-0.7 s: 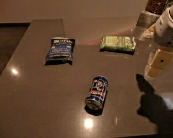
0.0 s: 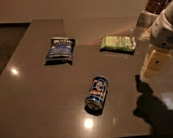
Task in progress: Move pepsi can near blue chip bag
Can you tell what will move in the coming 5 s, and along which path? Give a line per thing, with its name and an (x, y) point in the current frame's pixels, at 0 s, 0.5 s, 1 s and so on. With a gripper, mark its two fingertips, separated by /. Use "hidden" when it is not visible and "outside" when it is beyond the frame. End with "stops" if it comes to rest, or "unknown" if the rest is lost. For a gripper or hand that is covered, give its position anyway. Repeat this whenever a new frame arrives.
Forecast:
blue Pepsi can: (97, 92) (97, 92) (97, 92) (97, 92) (97, 92) (97, 92) (97, 92) (97, 92) (94, 84) (89, 75) (83, 72)
robot gripper with yellow fingers: (142, 80)/(141, 37) (126, 83)/(133, 43) (109, 86)/(124, 48) (94, 87)/(119, 54) (85, 89)/(120, 66) (80, 94)/(121, 77) (80, 96)/(116, 82) (83, 95)/(109, 84) (84, 86)/(101, 76) (79, 77)/(92, 67) (72, 73)/(84, 63)

